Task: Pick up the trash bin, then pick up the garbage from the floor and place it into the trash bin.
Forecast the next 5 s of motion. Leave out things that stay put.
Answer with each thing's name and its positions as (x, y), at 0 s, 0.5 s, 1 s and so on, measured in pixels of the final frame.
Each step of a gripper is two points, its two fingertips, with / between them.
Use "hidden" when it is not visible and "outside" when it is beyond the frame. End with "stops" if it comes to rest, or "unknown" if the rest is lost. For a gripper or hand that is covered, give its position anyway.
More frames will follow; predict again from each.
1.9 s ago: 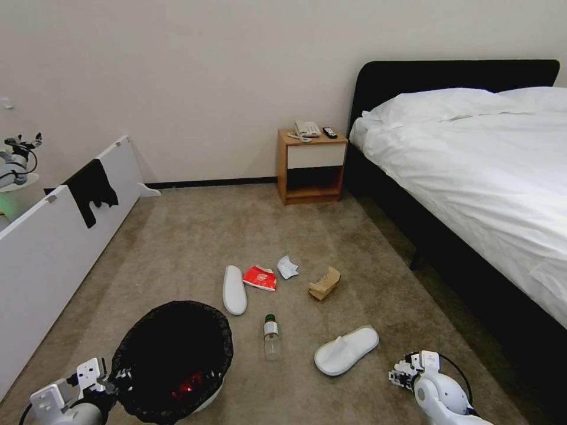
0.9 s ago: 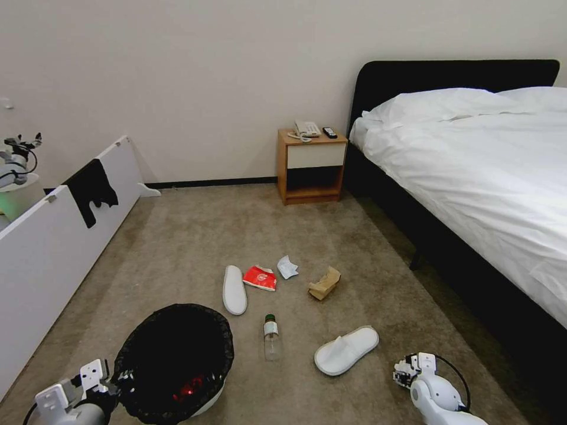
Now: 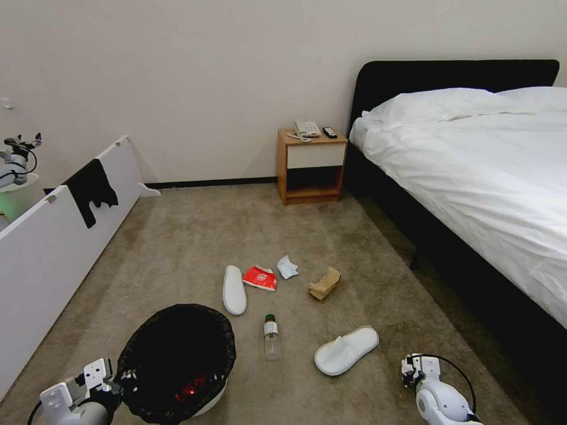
trash bin with black liner: (176, 366) (181, 362) (184, 353) (186, 349) (187, 344) (188, 344) (189, 344) (189, 344) (183, 347) (174, 351) (168, 352)
crumpled white tissue: (411, 366) (397, 327) (323, 230) (260, 265) (197, 300) (191, 322) (200, 341) (208, 360) (202, 367) (192, 371) (186, 373)
robot's left gripper: (135, 369)/(136, 368) (140, 365)/(141, 364) (143, 357)/(143, 356) (149, 347)/(149, 347) (147, 342)/(147, 342) (146, 341)/(147, 340) (148, 341)/(149, 341) (149, 343)/(149, 343) (146, 347)/(146, 347) (131, 351)/(132, 351) (125, 353)/(126, 352)
robot's right gripper: (413, 375)/(413, 375) (395, 329)/(395, 329) (346, 251)/(346, 251) (224, 252)/(224, 252) (192, 304)/(192, 304) (206, 329)/(206, 330) (216, 330)/(216, 331) (227, 317)/(208, 334) (232, 289)/(195, 317) (294, 196)/(256, 205) (377, 164)/(339, 167)

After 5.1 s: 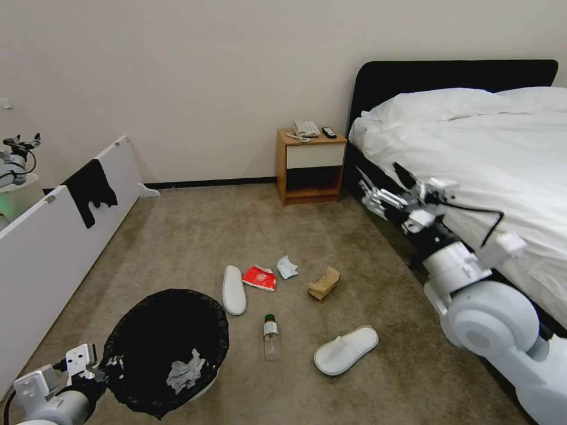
trash bin with black liner: (167, 352) (158, 355) (156, 357) (160, 358) (162, 359) (163, 359) (165, 359) stops
robot's left gripper: (123, 354)/(124, 353) (113, 359)/(114, 358) (112, 362)/(113, 362) (116, 363)/(117, 363) (119, 363)/(119, 363) (120, 363)/(120, 363) (121, 363)/(122, 363) (125, 364)/(126, 363) stops
robot's right gripper: (398, 168)/(360, 171) (470, 190)/(422, 195) (493, 232)/(441, 234) (435, 282)/(397, 274) (414, 336)/(381, 320) (382, 371)/(352, 352) (350, 373)/(322, 356) (350, 365)/(323, 348) (349, 359)/(323, 343) (349, 351)/(323, 336) (358, 359)/(339, 348)

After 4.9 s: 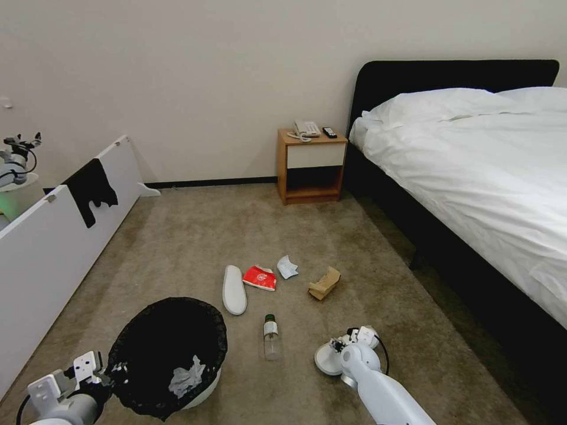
trash bin with black liner: (168, 358) (170, 358) (172, 360) (172, 360) (174, 359) (176, 358) (179, 357) (186, 358) stops
crumpled white tissue: (186, 378) (188, 379) (189, 380) (190, 381) (192, 380) (194, 378) (197, 377) (202, 379) (206, 378) stops
white slipper: (346, 351) (343, 351) (338, 351) (337, 357) (342, 345) (351, 319) (350, 285) (305, 222) (250, 221) (215, 254) (195, 286)
robot's left gripper: (127, 362)/(127, 361) (128, 362)/(129, 362) (130, 364)/(131, 363) (132, 364)/(132, 364) (132, 364)/(133, 364) (134, 361)/(135, 361) (137, 359)/(138, 359) (142, 357)/(143, 356) (149, 355)/(150, 354) stops
robot's right gripper: (358, 358)/(337, 345) (348, 360)/(337, 354) (340, 365)/(331, 360) (335, 369)/(335, 369) (335, 373)/(335, 373) (358, 349)/(358, 349) (352, 288)/(352, 288) (307, 225)/(307, 225) (251, 228)/(250, 229) (220, 257)/(219, 257) (202, 288)/(202, 288)

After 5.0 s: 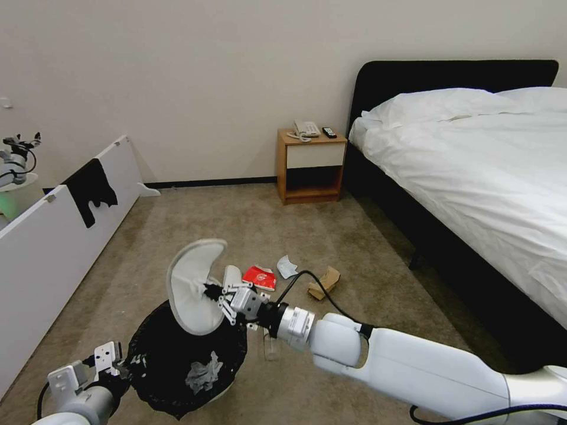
trash bin with black liner: (188, 354) (187, 353) (186, 352) (186, 352) (186, 352) (186, 354) (179, 357) (172, 360) (169, 361) (171, 360) (174, 358)
white slipper: (195, 286) (190, 307) (185, 328) (185, 324) (186, 334) (187, 351) (181, 354) (175, 357) (173, 359) (175, 359) (178, 358)
robot's left gripper: (146, 352)/(147, 352) (145, 352)/(146, 351) (145, 351)/(145, 350) (145, 350)/(145, 350) (145, 352)/(145, 351) (144, 353)/(145, 353) (141, 355)/(142, 355) (129, 363)/(129, 362) (125, 364)/(126, 364) (128, 365)/(128, 364) (131, 362)/(132, 362)
robot's right gripper: (202, 288)/(202, 288) (197, 311)/(197, 312) (192, 327)/(192, 327) (197, 327)/(192, 338) (206, 312)/(190, 346) (218, 291)/(195, 334) (243, 221)/(209, 256) (369, 151)/(331, 161) (441, 171)/(397, 175) (498, 213)/(445, 213) (491, 242)/(435, 241)

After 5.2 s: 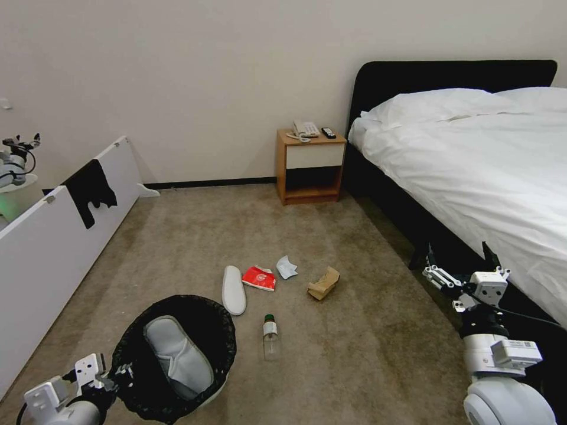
clear bottle with green cap: (271, 337) (274, 337) (284, 337) (294, 337) (298, 337) (300, 348) (303, 374) (303, 378) stops
robot's right gripper: (485, 247)/(430, 246) (481, 250)/(427, 249) (481, 253)/(427, 251) (477, 254)/(425, 252) (473, 254)/(422, 253) (472, 255)/(421, 255) (471, 256)/(420, 256) (454, 269)/(408, 267) (404, 332)/(365, 326) (377, 362)/(341, 355) (353, 372)/(319, 367)

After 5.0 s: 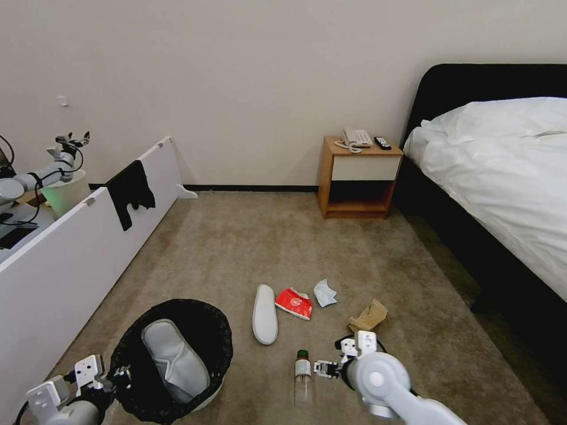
trash bin with black liner: (172, 361) (169, 361) (169, 360) (170, 360) (172, 361) (173, 361) (174, 360) (176, 354) (179, 349) (187, 351) (189, 352)
white slipper: (175, 360) (173, 359) (173, 359) (175, 359) (176, 360) (177, 360) (178, 359) (180, 353) (183, 348) (191, 350) (193, 350)
clear bottle with green cap: (303, 378) (303, 378) (303, 378) (303, 378) (303, 378) (304, 378) (305, 365) (309, 302) (301, 244) (241, 208) (185, 242)
robot's left gripper: (129, 365)/(130, 364) (127, 364)/(127, 364) (127, 363)/(128, 363) (129, 363)/(130, 363) (131, 364)/(131, 364) (130, 364)/(131, 364) (133, 365)/(134, 364) (135, 358)/(136, 358) (138, 351)/(138, 351) (146, 352)/(146, 351) (147, 351)/(148, 350)
robot's right gripper: (356, 371)/(322, 365) (328, 371)/(296, 366) (316, 366)/(284, 363) (321, 374)/(290, 371) (324, 382)/(294, 380) (317, 381)/(296, 381) (310, 381)/(302, 381) (327, 327)/(319, 327) (304, 234)/(295, 235) (247, 206)/(237, 210) (181, 245)/(171, 253)

